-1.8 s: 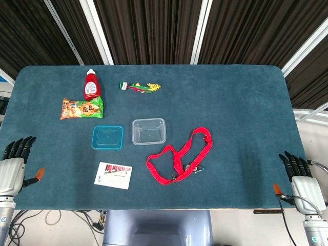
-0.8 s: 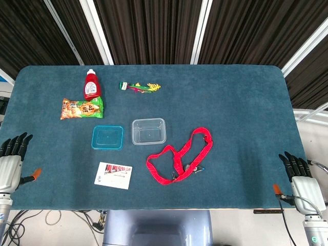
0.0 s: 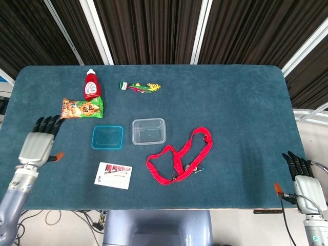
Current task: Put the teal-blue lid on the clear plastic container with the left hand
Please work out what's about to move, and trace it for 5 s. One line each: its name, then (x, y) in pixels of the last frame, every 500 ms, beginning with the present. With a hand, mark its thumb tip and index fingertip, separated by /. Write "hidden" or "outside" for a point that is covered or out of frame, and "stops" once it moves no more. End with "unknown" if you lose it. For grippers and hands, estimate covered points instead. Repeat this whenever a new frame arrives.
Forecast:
left robot hand: (63, 153)/(65, 119) (84, 151)/(91, 118) (95, 151)/(104, 120) (100, 152)/(110, 122) (103, 151)/(113, 122) (105, 151)/(115, 122) (106, 152)/(115, 122) (107, 152)/(115, 122) (107, 151)/(115, 121) (105, 151)/(114, 121) (104, 150)/(112, 119)

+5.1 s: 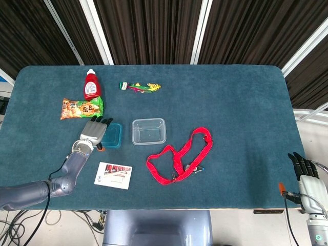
teal-blue lid: (106, 135) (110, 131) (120, 121) (137, 127) (143, 129) (147, 129) (149, 130) stops
left robot hand: (104, 150)/(112, 119) (107, 147)/(115, 114) (118, 137)/(126, 103) (136, 141)/(142, 109) (143, 143)/(149, 110) (146, 143)/(152, 110) (148, 144)/(153, 111) stops

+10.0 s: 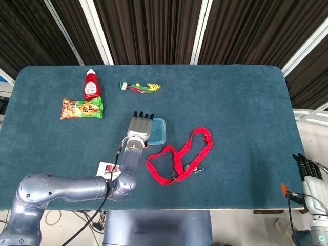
left robot hand: (147, 147)/(153, 114) (146, 146)/(152, 114) (146, 146)/(154, 114) (148, 138)/(159, 111) (149, 130)/(157, 115) (151, 131)/(159, 117) (151, 131)/(159, 117) (151, 131)/(159, 116) (153, 126)/(159, 115) (145, 124)/(150, 116) (141, 132)/(148, 124)
right robot hand: (283, 184)/(293, 155) (283, 184)/(293, 155) (283, 184)/(293, 155) (284, 183)/(295, 155) (286, 183)/(297, 155) stops

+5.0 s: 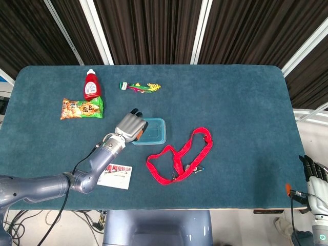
left robot hand: (141, 132)/(148, 124) (141, 136)/(148, 128) (141, 137)/(147, 130) (141, 139)/(147, 131) (142, 140)/(148, 132) (142, 141)/(148, 133) (142, 141)/(149, 134) (143, 141)/(149, 134) (144, 141)/(150, 134) (146, 141)/(152, 133) (147, 141)/(153, 133)

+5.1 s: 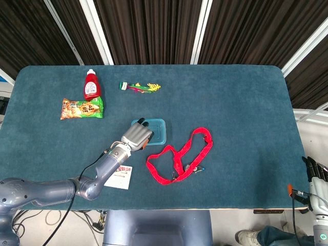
left robot hand: (148, 140)/(153, 133) (149, 139)/(154, 132) (148, 138)/(153, 131) (147, 136)/(153, 130) (149, 136)/(154, 130) (149, 137)/(154, 131) (149, 137)/(154, 131) (152, 134)/(157, 128) (159, 134)/(165, 125) (161, 136)/(167, 128) (161, 136)/(168, 127)

